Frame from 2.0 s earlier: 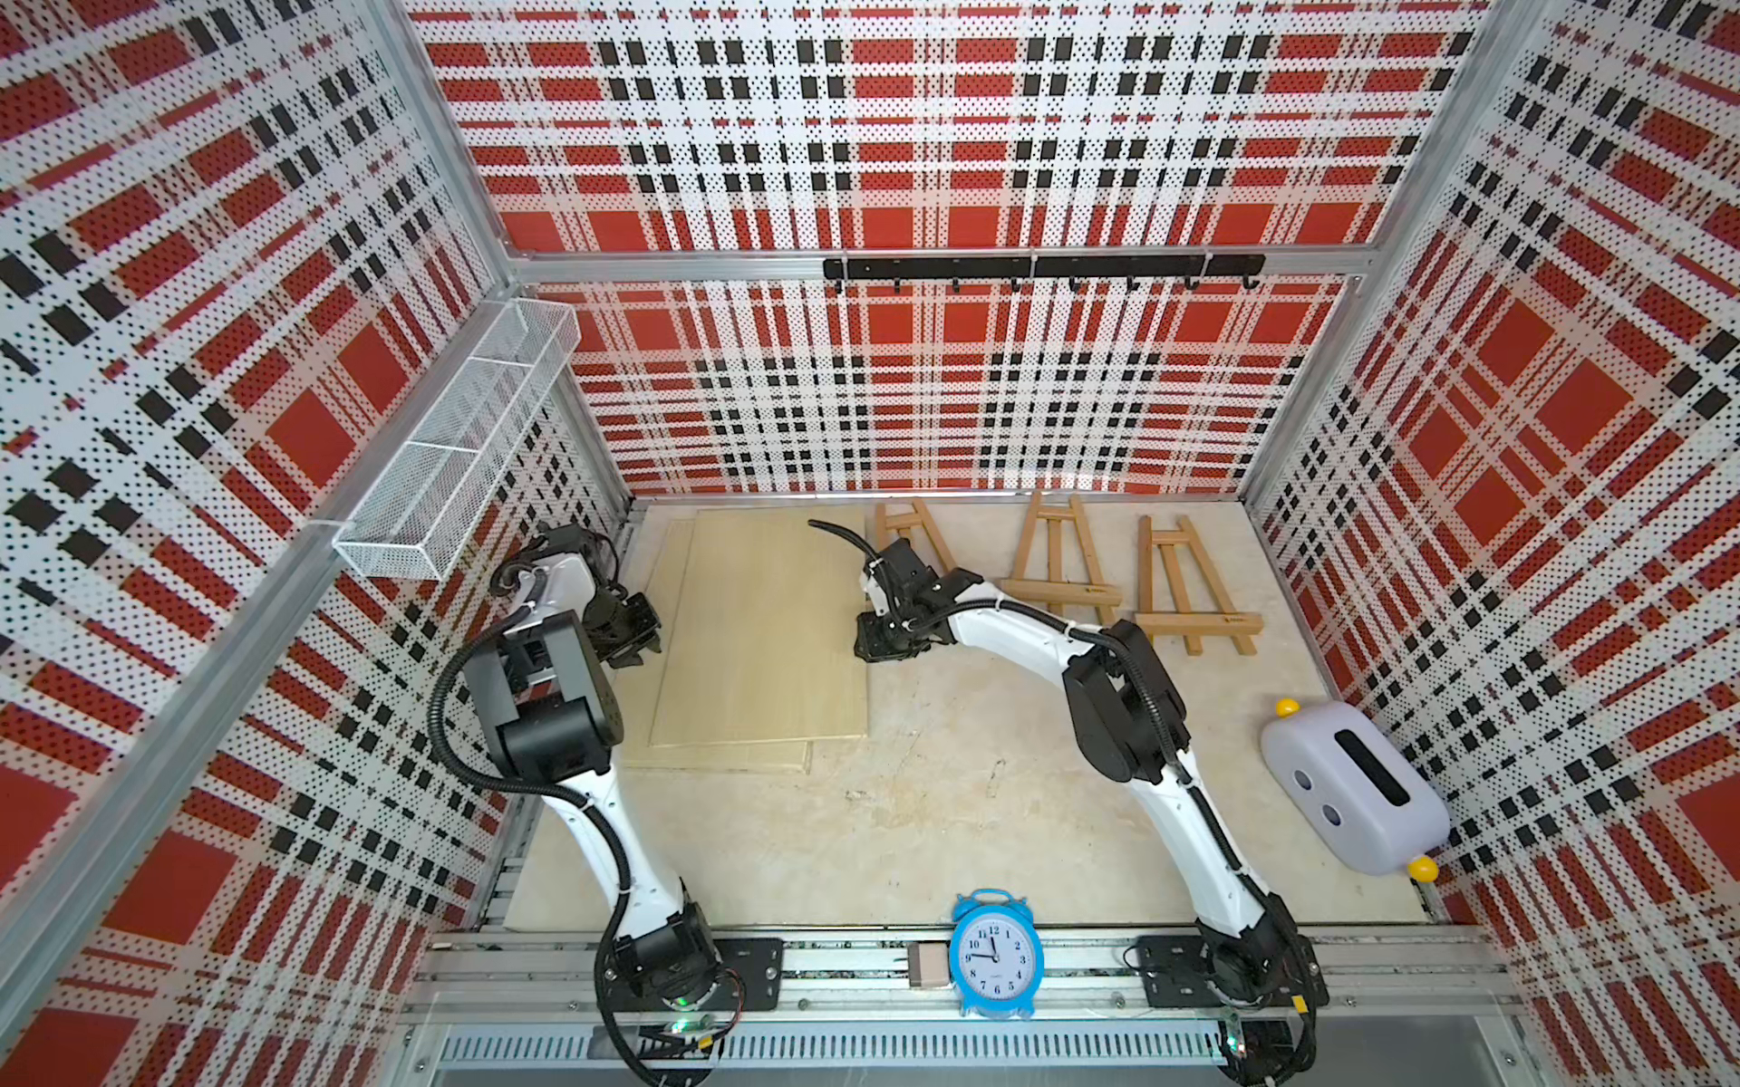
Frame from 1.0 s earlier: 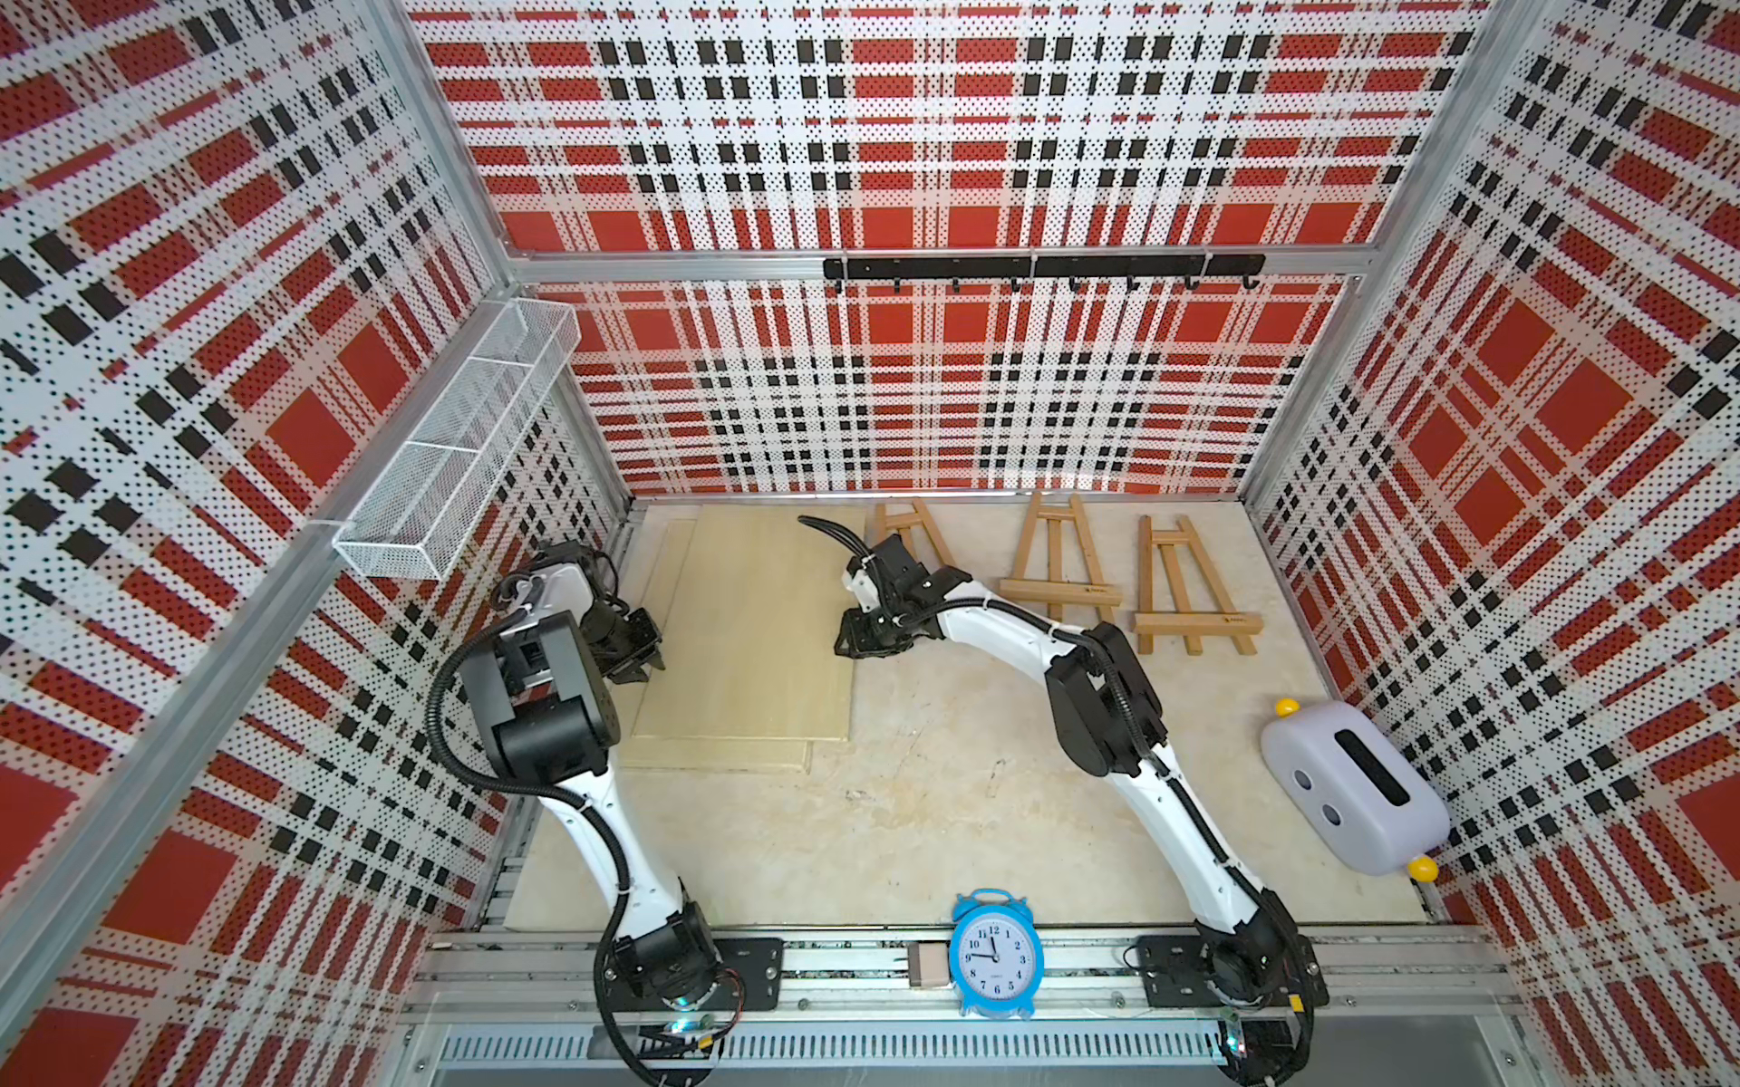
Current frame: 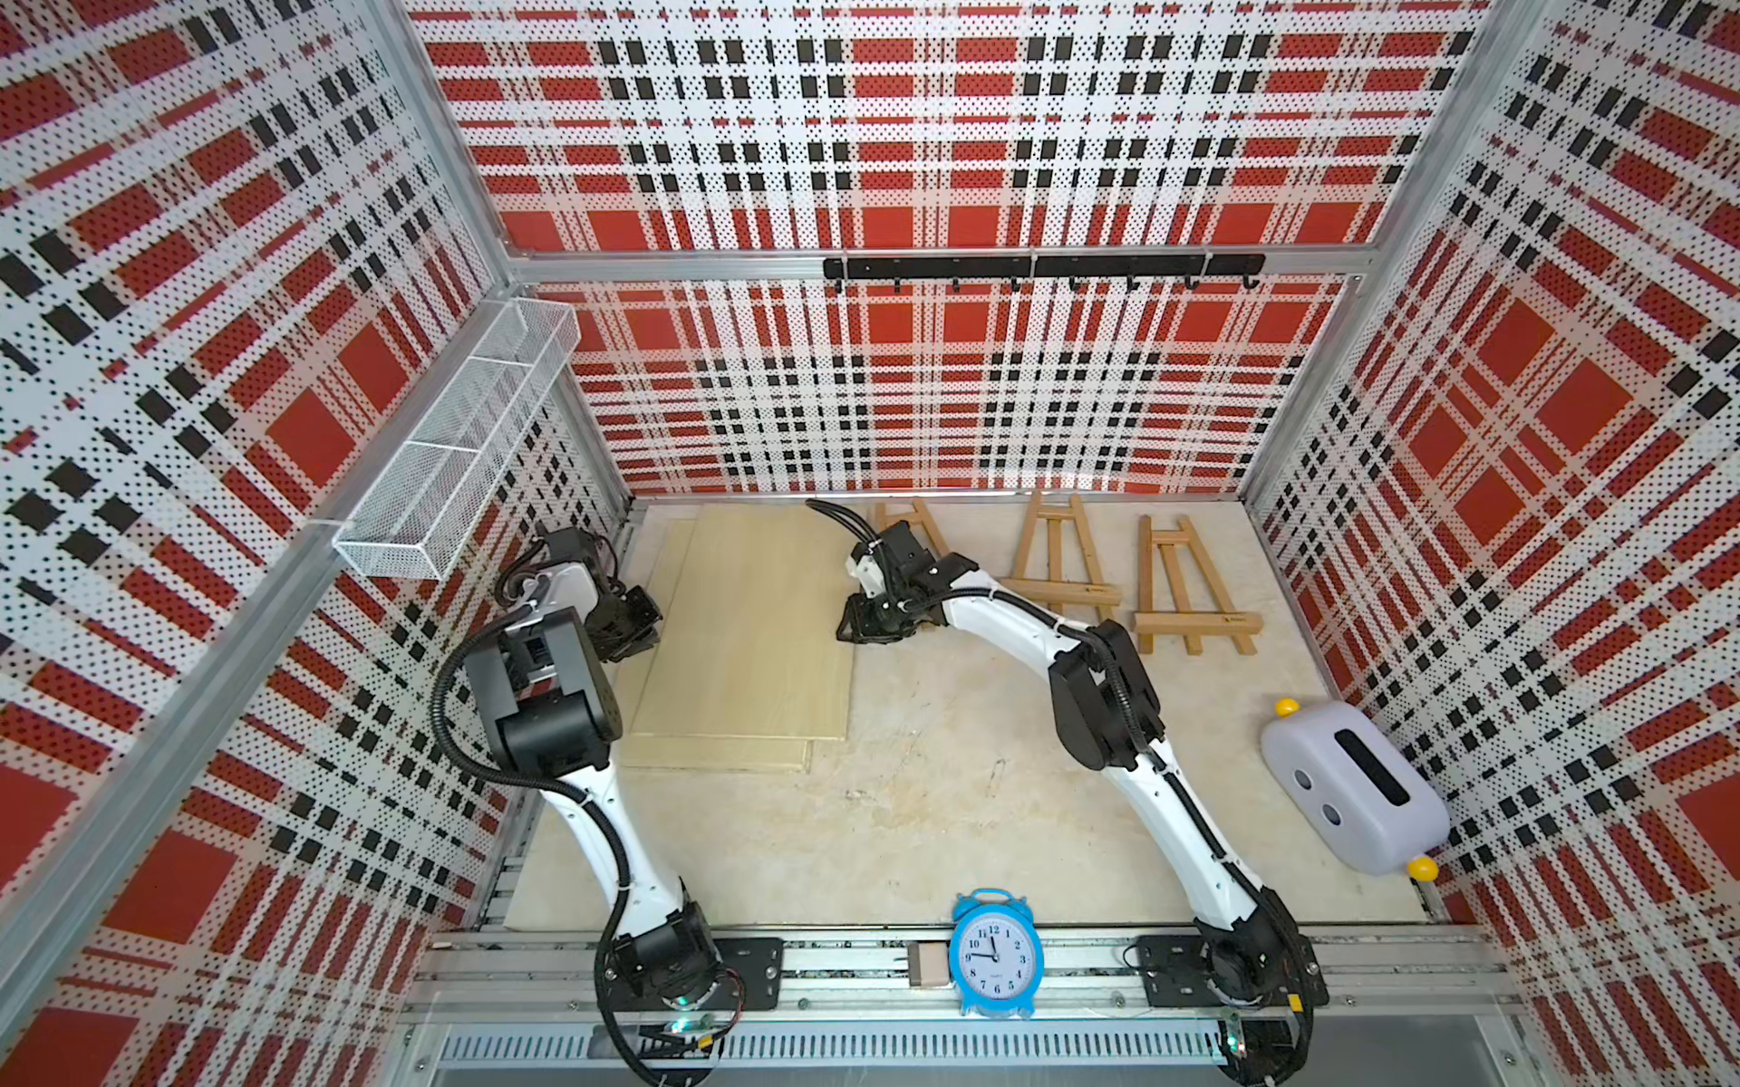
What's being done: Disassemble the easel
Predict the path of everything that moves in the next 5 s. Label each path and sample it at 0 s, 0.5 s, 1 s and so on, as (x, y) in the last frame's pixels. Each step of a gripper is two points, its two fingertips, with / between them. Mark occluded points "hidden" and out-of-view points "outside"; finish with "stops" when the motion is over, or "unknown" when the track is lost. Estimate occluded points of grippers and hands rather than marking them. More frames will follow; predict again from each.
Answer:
top plywood board: (753, 622) (753, 622) (753, 622) (741, 627) (721, 634) stops
robot's left gripper: (654, 643)/(660, 638) (652, 645)/(658, 641) (653, 658)/(659, 653) (643, 671)/(648, 667) (658, 671)/(664, 667) (619, 645)/(626, 640) (571, 631)/(586, 622) (571, 650)/(587, 640) (574, 676)/(588, 667) (583, 687)/(596, 679) (579, 666)/(591, 657)
robot's right gripper: (837, 636)/(853, 636) (837, 639)/(852, 638) (840, 632)/(851, 632) (832, 638)/(842, 638) (787, 677)/(797, 675) (812, 663)/(823, 661) (825, 648)/(836, 645) (837, 642)/(848, 640) (850, 617)/(862, 614) (837, 638)/(849, 635) (816, 660)/(826, 655)

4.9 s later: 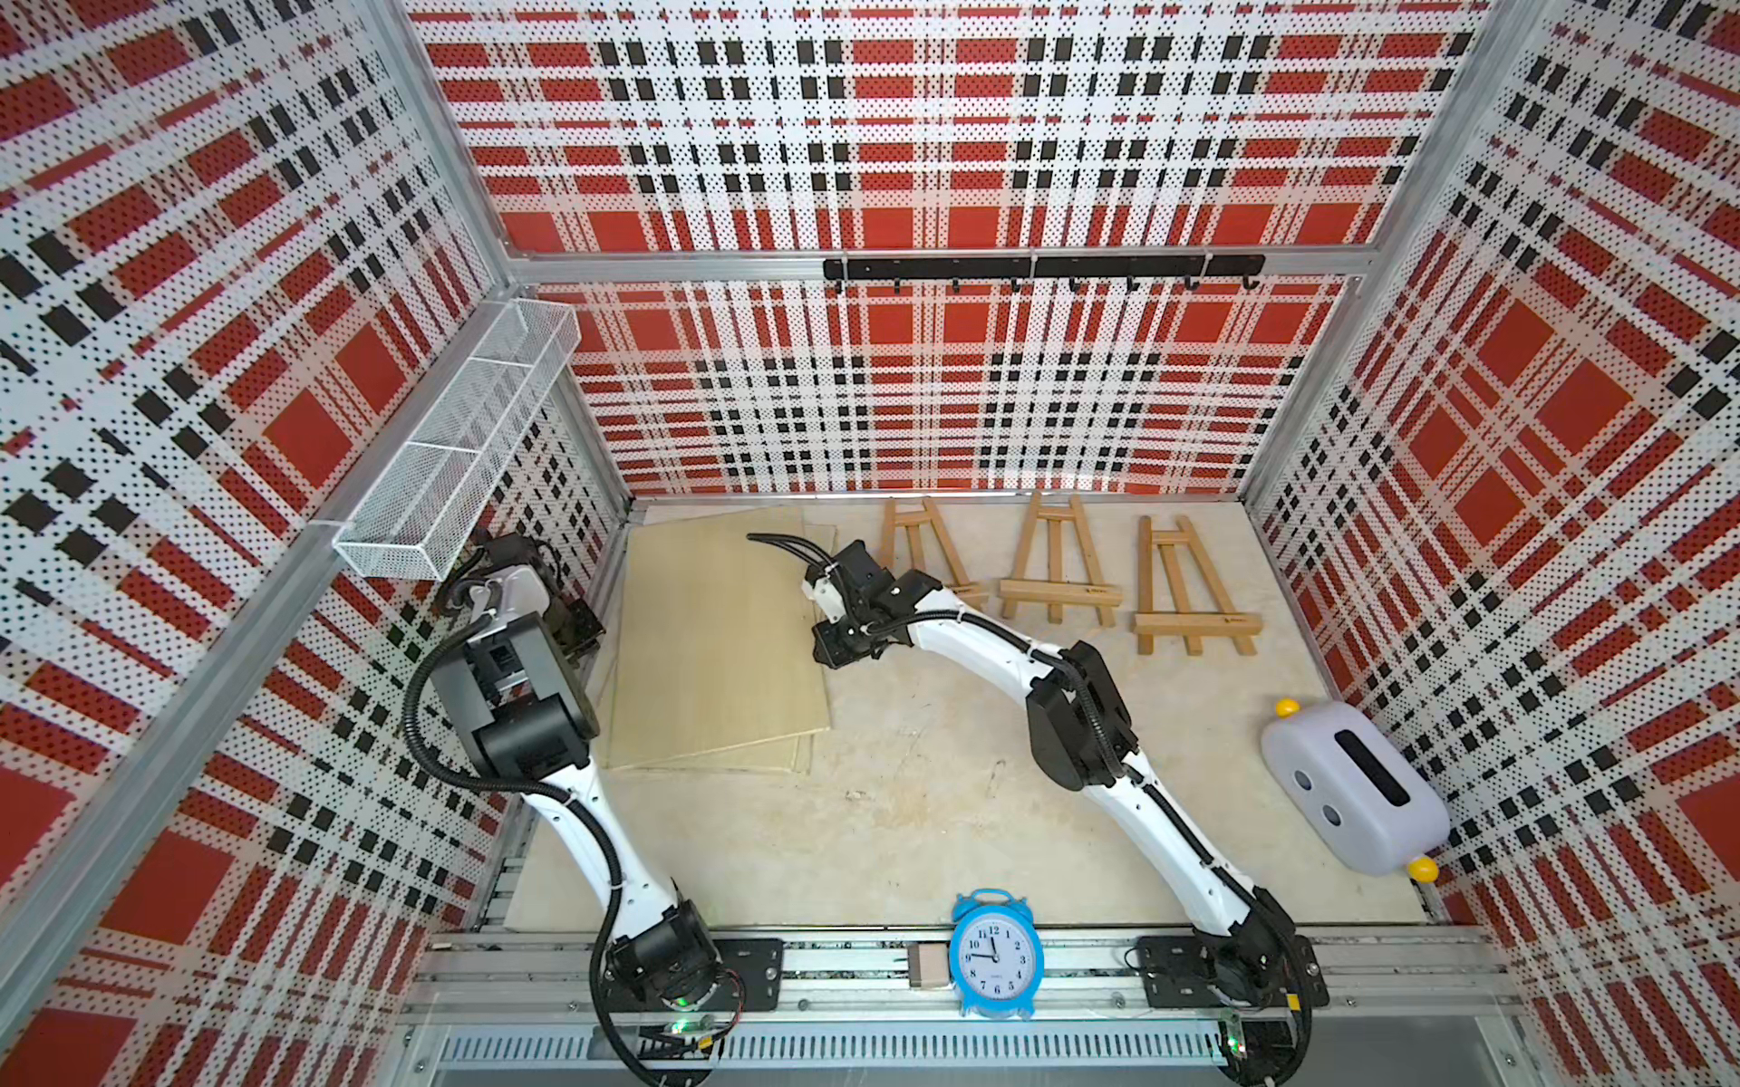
robot's left gripper: (577, 664)/(590, 655) (583, 672)/(596, 663) (592, 667)/(604, 659) (597, 663)/(607, 657) (619, 660)/(620, 660) (627, 656)/(627, 656) (627, 657)/(628, 656) (625, 664)/(626, 664) (621, 679)/(622, 678) stops
robot's right gripper: (816, 655)/(827, 650) (842, 671)/(852, 666) (823, 655)/(833, 650) (835, 676)/(845, 668) (827, 679)/(837, 672) (826, 685)/(836, 678) (823, 693)/(832, 686) (820, 699)/(830, 691) (819, 701)/(829, 694) (820, 704)/(830, 697) (820, 716)/(830, 708)

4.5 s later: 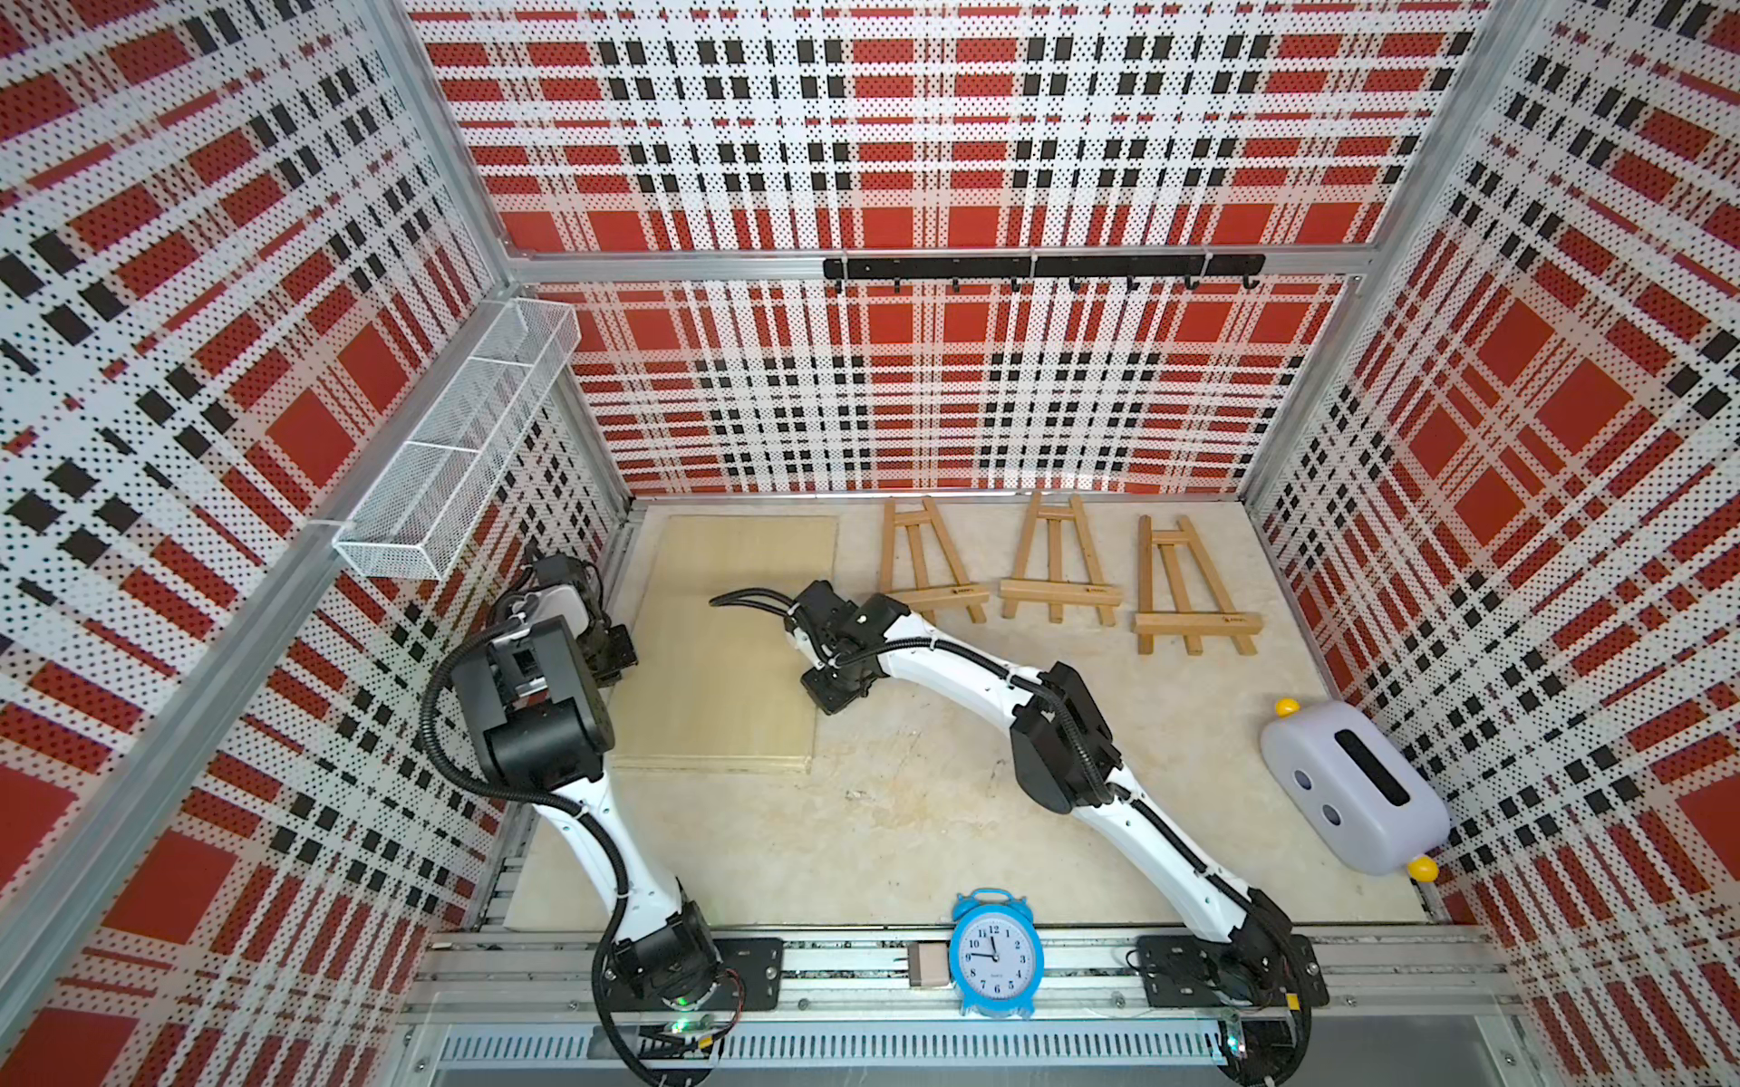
robot's left gripper: (621, 687)/(622, 687) (621, 692)/(622, 691) (610, 694)/(624, 689) (653, 686)/(668, 678) (632, 623)/(642, 615) stops
robot's right gripper: (820, 704)/(830, 697) (820, 716)/(830, 708) (823, 720)/(836, 710) (842, 671)/(856, 662) (863, 587)/(878, 580) (858, 593)/(871, 585) (852, 594)/(866, 585) (847, 595)/(859, 586) (846, 601)/(858, 594) stops

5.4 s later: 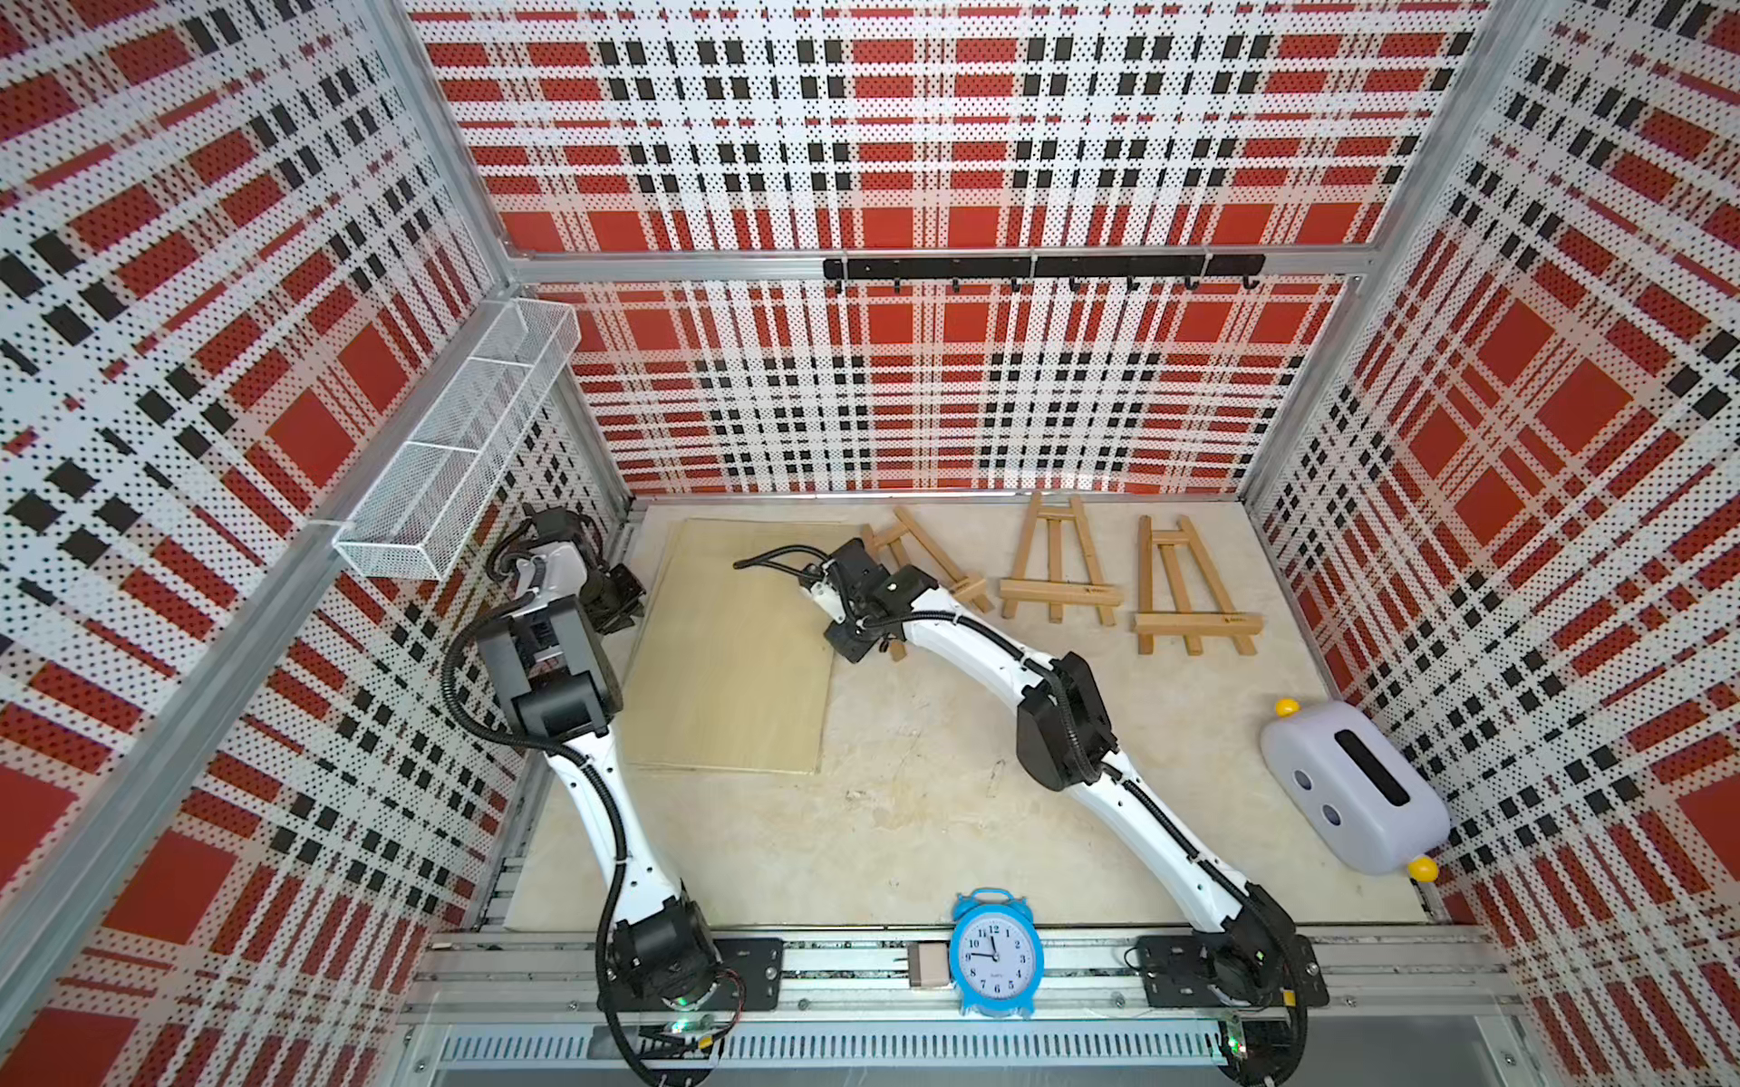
robot's left gripper: (637, 620)/(646, 612) (637, 621)/(646, 613) (638, 622)/(647, 614) (637, 619)/(647, 612) (639, 616)/(649, 608) (640, 618)/(649, 611) (640, 618)/(650, 611) (640, 619)/(650, 612) (639, 620)/(648, 613) (636, 612)/(646, 604) (649, 568)/(661, 561)
robot's right gripper: (840, 640)/(847, 632) (840, 641)/(848, 632) (838, 633)/(847, 625) (835, 635)/(843, 627) (834, 638)/(843, 629) (834, 638)/(843, 629) (834, 638)/(844, 629) (834, 638)/(846, 627) (845, 639)/(860, 626) (842, 599)/(861, 587) (920, 505)/(939, 500)

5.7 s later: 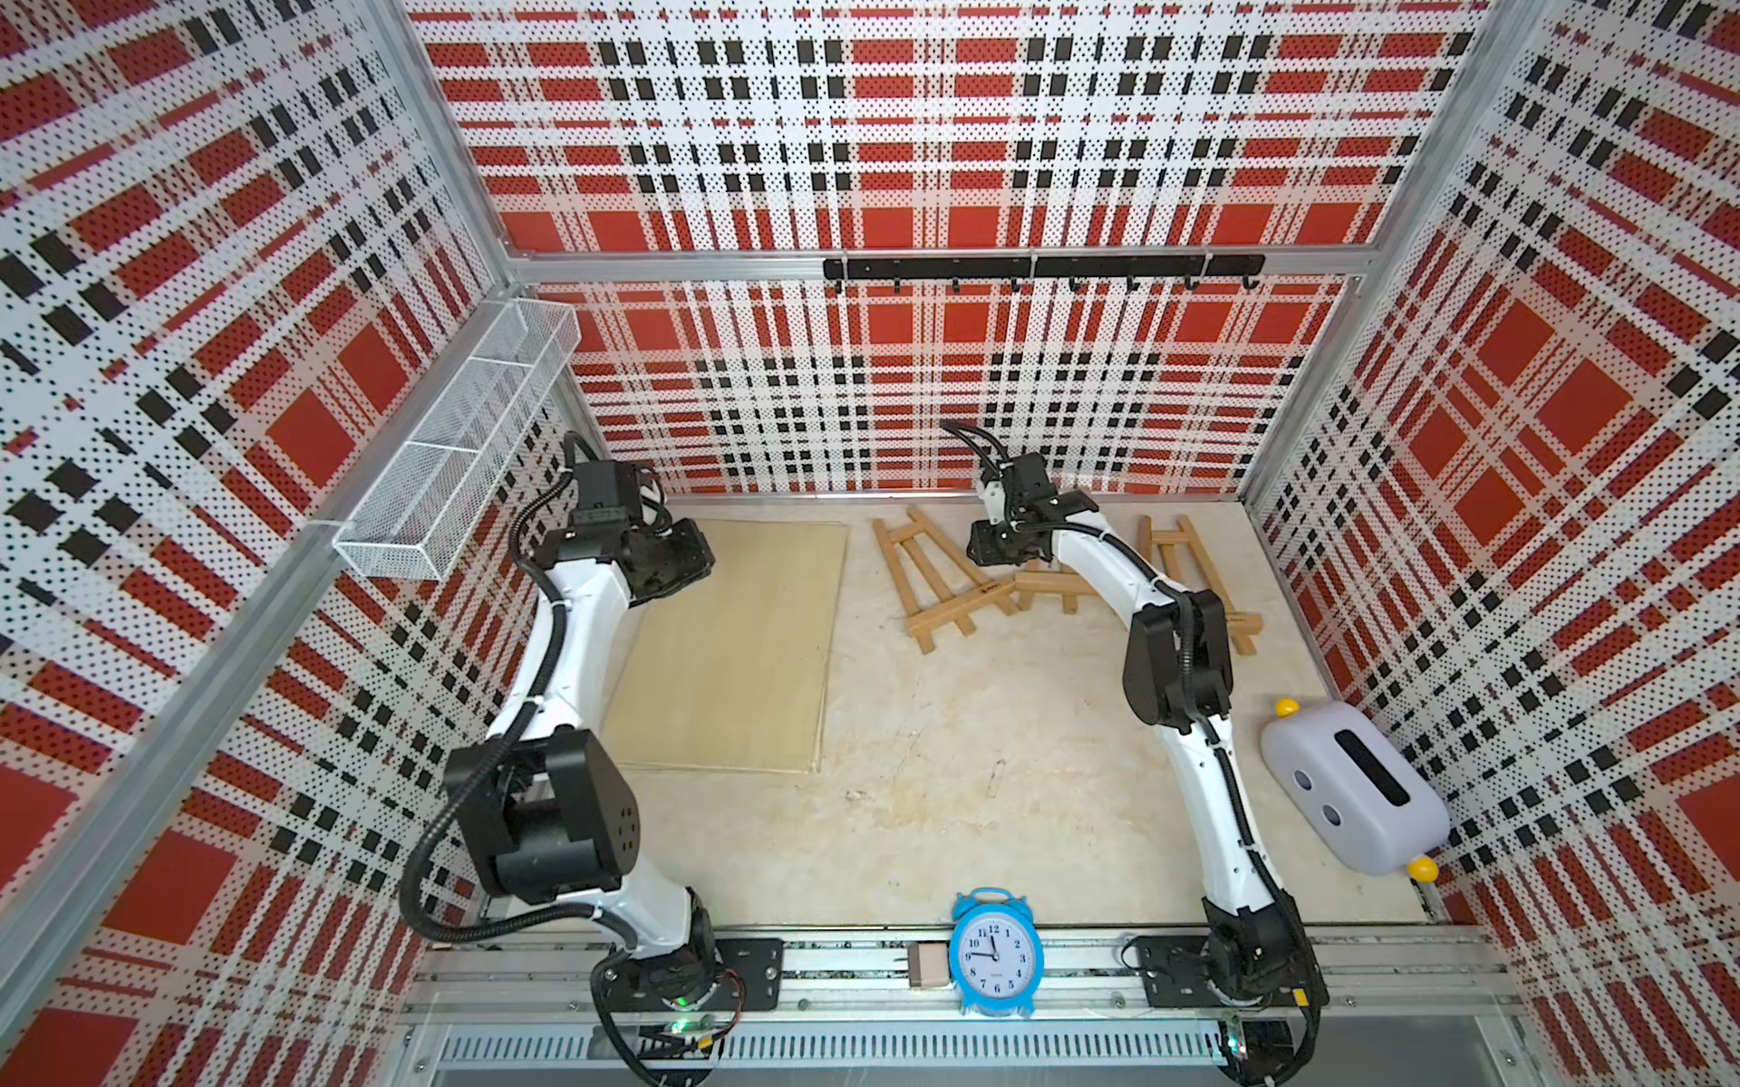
robot's left gripper: (701, 564)/(714, 557) (696, 555)/(709, 547) (695, 555)/(709, 547) (700, 550)/(715, 542) (689, 560)/(711, 551) (698, 608)/(771, 597) (683, 650)/(753, 641) (697, 637)/(764, 631) stops
robot's right gripper: (970, 550)/(988, 549) (966, 576)/(983, 577) (947, 598)/(964, 600) (986, 535)/(1010, 536) (1068, 553)/(1097, 553) (1176, 567)/(1229, 572) (1175, 607)/(1231, 620) (1166, 627)/(1227, 641) (1129, 648)/(1191, 650) (1131, 631)/(1195, 631) (1130, 632)/(1193, 631)

